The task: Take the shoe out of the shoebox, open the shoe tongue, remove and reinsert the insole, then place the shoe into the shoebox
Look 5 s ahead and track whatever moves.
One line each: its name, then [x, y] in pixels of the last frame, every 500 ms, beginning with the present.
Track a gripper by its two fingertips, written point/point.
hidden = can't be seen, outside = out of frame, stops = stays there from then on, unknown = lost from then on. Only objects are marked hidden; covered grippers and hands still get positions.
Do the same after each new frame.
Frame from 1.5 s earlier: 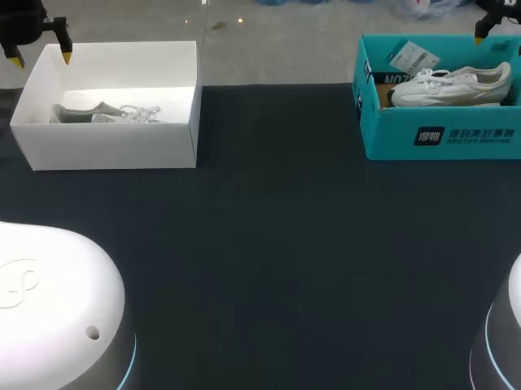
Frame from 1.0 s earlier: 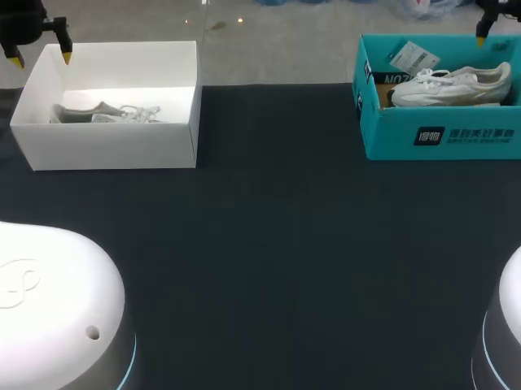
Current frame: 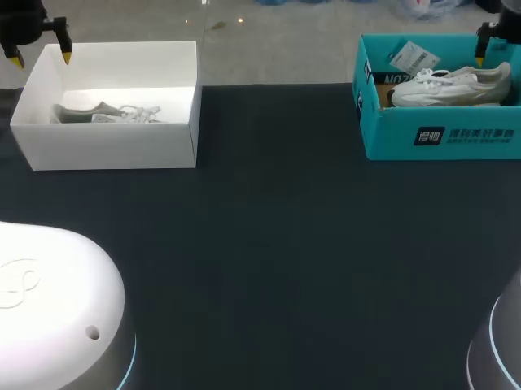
white sneaker: [450, 93] [450, 93] [450, 93] [450, 93] [450, 93] [450, 93] [451, 92] [456, 80] [467, 49] [478, 14] [486, 2]
robot's right gripper: [483, 64]/[519, 67] [492, 65]/outside [492, 70]/outside [491, 77]/[519, 76] [491, 78]/[513, 78] [498, 85]/[518, 84] [504, 91]/[512, 91] [512, 81]/[517, 81] outside outside outside

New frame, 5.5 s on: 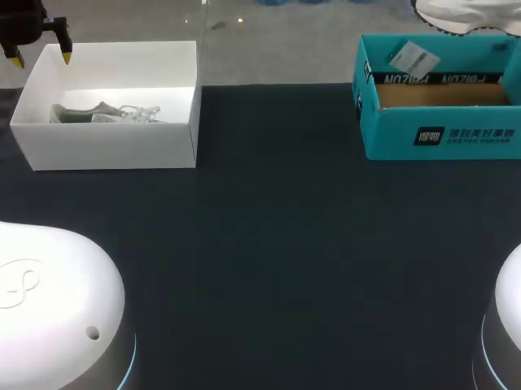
white sneaker: [484, 5] [475, 18] [456, 56] [439, 88] [437, 96] [429, 108] [408, 125] [381, 153] [359, 182] [343, 212] [327, 248]
robot's right gripper: outside outside outside [517, 86]/outside [518, 87]/outside [513, 100]/[519, 99] [489, 120]/[496, 119] [469, 150]/[476, 149] [448, 175]/[456, 175] [425, 212]/[432, 212] [401, 244]/[408, 244]

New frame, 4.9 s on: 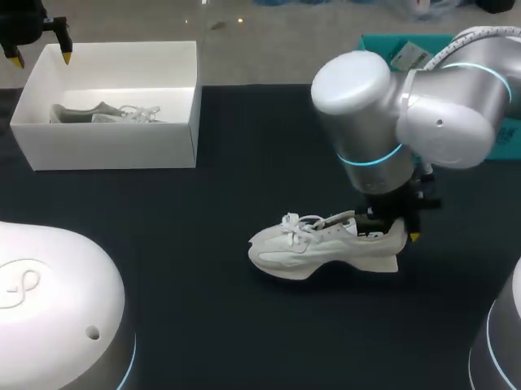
white sneaker: [328, 246] [322, 253] [319, 258] stops
robot's right gripper: [405, 238]/[412, 238] [390, 252]/[396, 251] [371, 233]/[412, 232] [370, 226]/[419, 213] [395, 231]/[434, 203] [412, 225]/[436, 194] [432, 225]/[430, 198] [426, 226]/[425, 192] [426, 231]/[427, 196] [418, 249]/[419, 209] [404, 270]/[402, 232]

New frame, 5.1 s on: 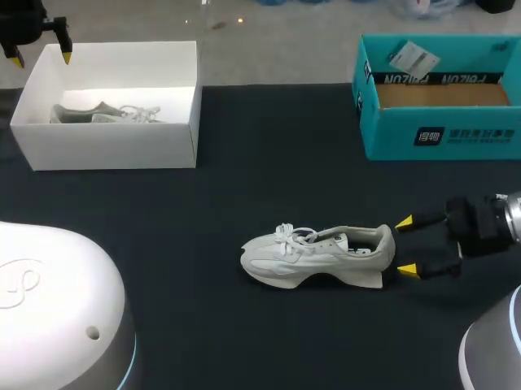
white sneaker: [319, 258] [319, 258] [319, 258] [317, 257] [314, 257] [311, 257] [307, 257] stops
robot's right gripper: [400, 270]/[398, 233] [385, 274]/[380, 238] [371, 280]/[364, 245] [366, 278]/[360, 247] [358, 278]/[353, 247] stops

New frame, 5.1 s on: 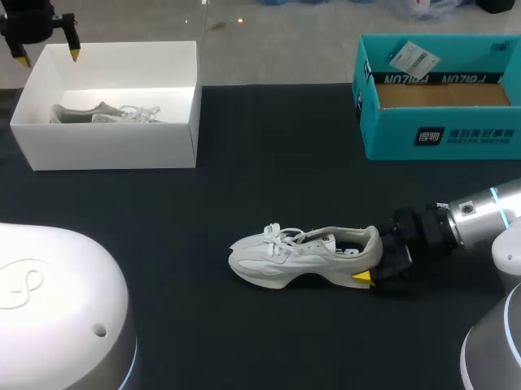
robot's left gripper: [73, 60]/[32, 66] [83, 69]/[39, 75] [84, 71]/[41, 76] [85, 70]/[42, 76] [119, 69]/[75, 76] [121, 72]/[77, 79] [121, 72]/[77, 79] [121, 72]/[77, 79] [131, 94]/[86, 104] [181, 124]/[135, 132] [229, 169]/[185, 173]

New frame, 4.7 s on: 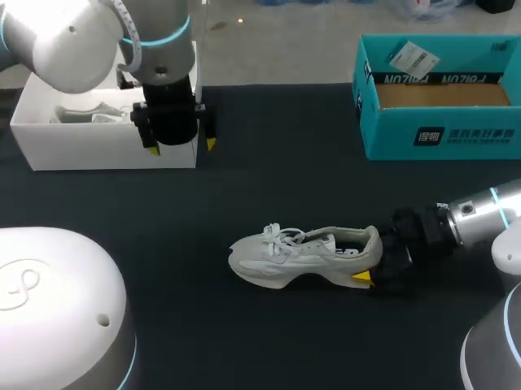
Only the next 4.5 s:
robot's left gripper: [206, 146]/[161, 153] [237, 178]/[191, 181] [239, 181]/[194, 183] [239, 180]/[197, 196] [240, 171]/[213, 199] [249, 177]/[244, 211] [252, 170]/[270, 204] [264, 173]/[299, 199] [271, 180]/[315, 191] [277, 218]/[323, 214]

